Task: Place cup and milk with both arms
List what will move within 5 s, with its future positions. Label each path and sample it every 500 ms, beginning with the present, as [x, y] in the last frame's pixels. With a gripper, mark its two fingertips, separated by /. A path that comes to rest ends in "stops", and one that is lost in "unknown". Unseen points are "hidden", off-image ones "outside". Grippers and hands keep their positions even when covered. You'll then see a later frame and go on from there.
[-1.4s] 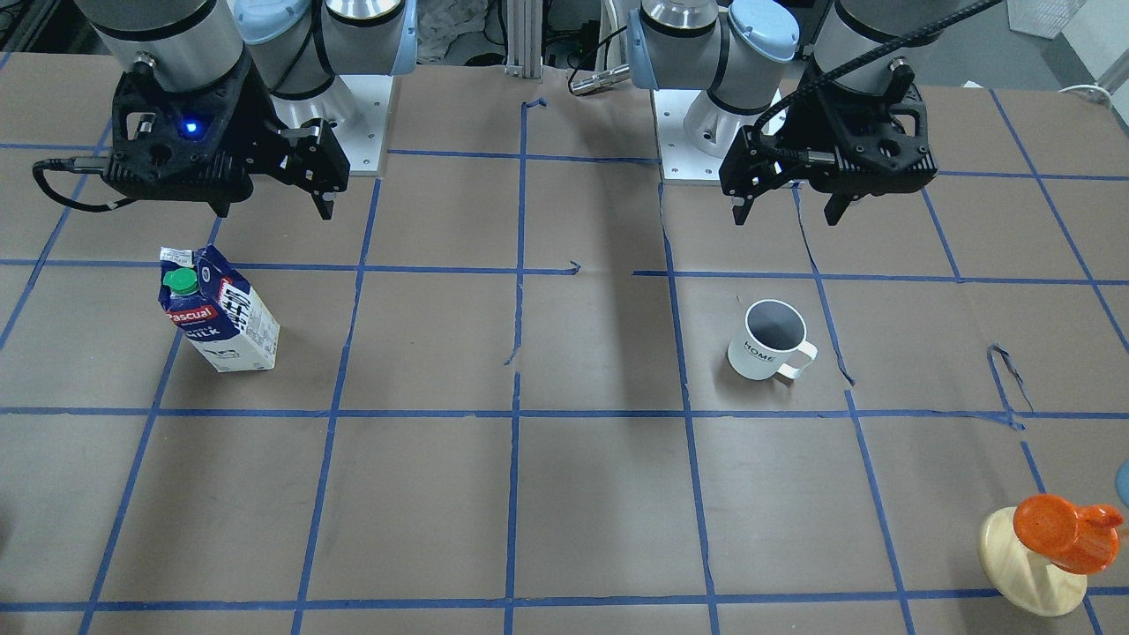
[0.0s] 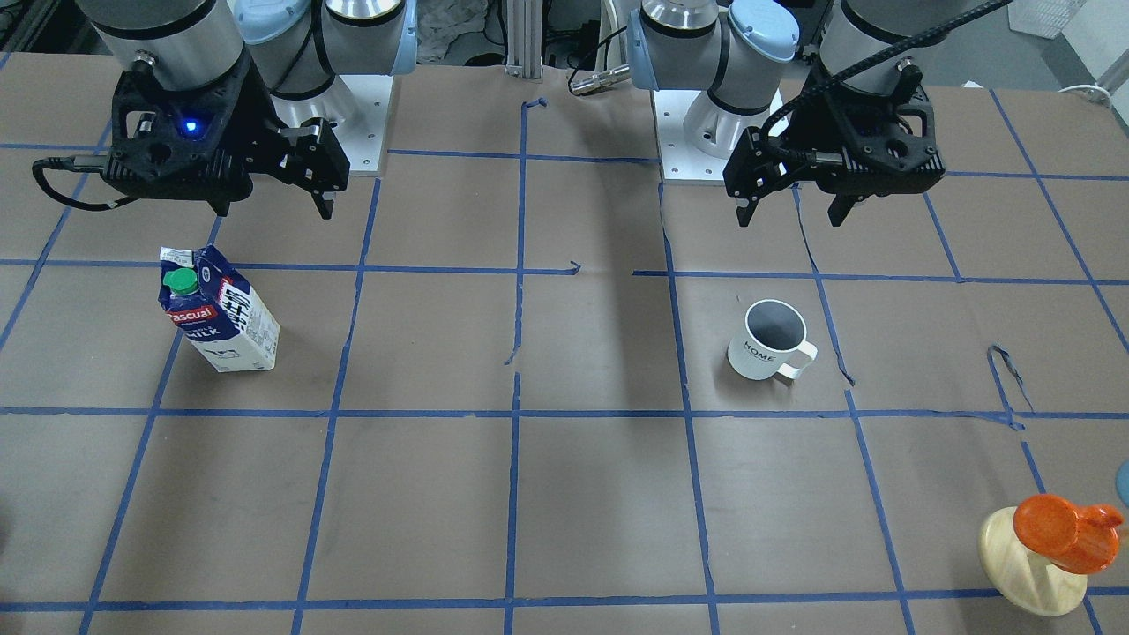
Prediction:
white mug: [771, 340] [771, 340] [771, 340] [771, 340] [771, 340] [771, 340] [771, 340] [771, 340] [772, 343] [770, 357] [711, 389]
robot's left gripper: [827, 221]/[744, 222] [826, 222]/[743, 223] [826, 222]/[743, 223] [863, 238]/[784, 245] [881, 258]/[815, 274] [858, 285]/[803, 304] [838, 298]/[786, 316] [827, 316]/[777, 333] [802, 328]/[779, 336] [801, 342]/[798, 343] [756, 371]/[753, 373]
robot's right gripper: [326, 210]/[233, 208] [326, 210]/[233, 208] [326, 215]/[233, 213] [326, 219]/[232, 217] [328, 218]/[234, 216] [330, 229]/[236, 228] [330, 237]/[235, 237] stops

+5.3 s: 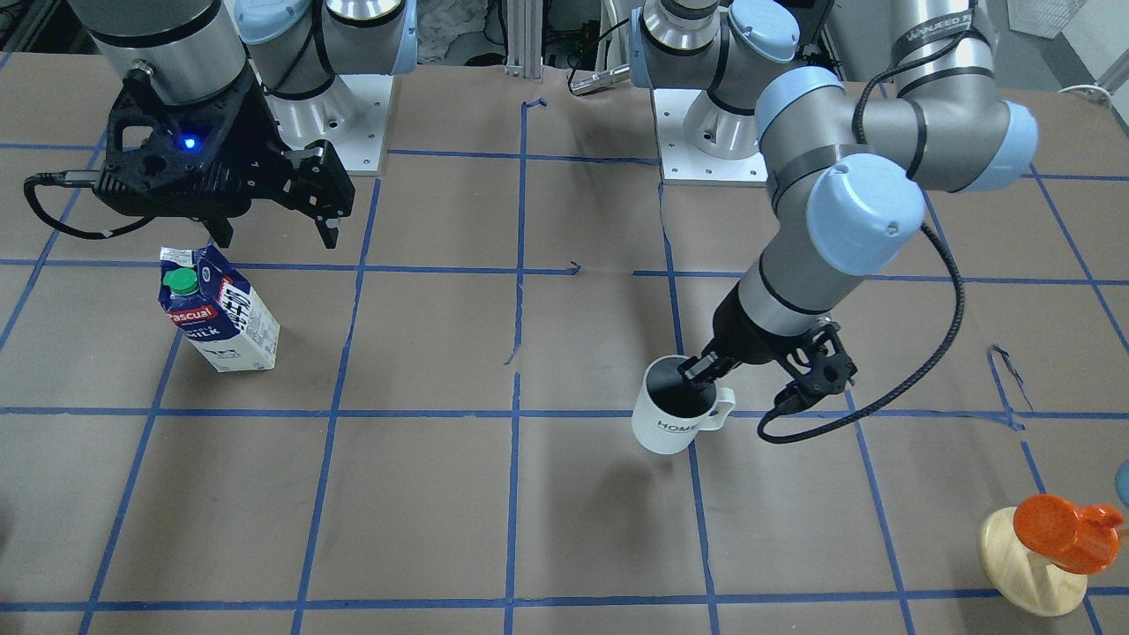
white mug: [679, 406] [615, 410] [551, 414] [519, 416] stops
blue and white milk carton: [219, 312] [219, 312] [219, 312] [219, 312] [219, 312] [219, 312] [219, 312] [223, 315] [285, 354] [348, 392] [397, 419]
robot's left gripper: [699, 381]/[697, 382] [592, 385]/[589, 386] [539, 391]/[535, 394] [547, 375]/[515, 395] [623, 351]/[557, 379] [709, 339]/[631, 346] [795, 314]/[718, 320] [803, 269]/[728, 275] stops
robot's right gripper: [330, 240]/[235, 240] [330, 240]/[235, 240] [331, 241]/[235, 240] [330, 244]/[235, 244] [288, 264]/[197, 262] [226, 279]/[144, 282] [233, 273]/[160, 279] [226, 282]/[178, 284] [214, 289]/[186, 289] [313, 324]/[283, 324] [421, 381]/[390, 381]

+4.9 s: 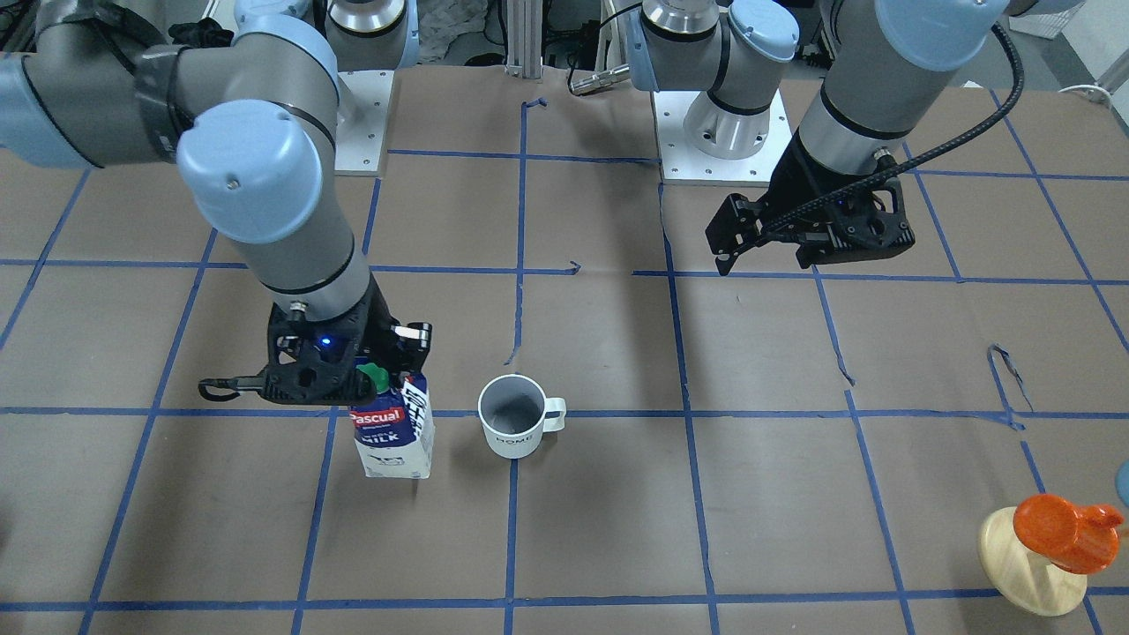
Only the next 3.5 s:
blue and white milk carton: [392, 420] [409, 416] [426, 413] stops
robot's left gripper: [797, 263]/[724, 269] [796, 263]/[723, 270] [795, 263]/[723, 270] [796, 262]/[724, 269] [802, 264]/[727, 268] [819, 251]/[741, 254] [833, 238]/[753, 242] [833, 236]/[753, 240]
robot's right gripper: [395, 374]/[364, 374] [443, 380]/[414, 379] [446, 375]/[416, 375] [453, 351]/[373, 351] [419, 272]/[330, 272] [341, 235]/[248, 236] [300, 225]/[203, 224] [299, 225]/[203, 224]

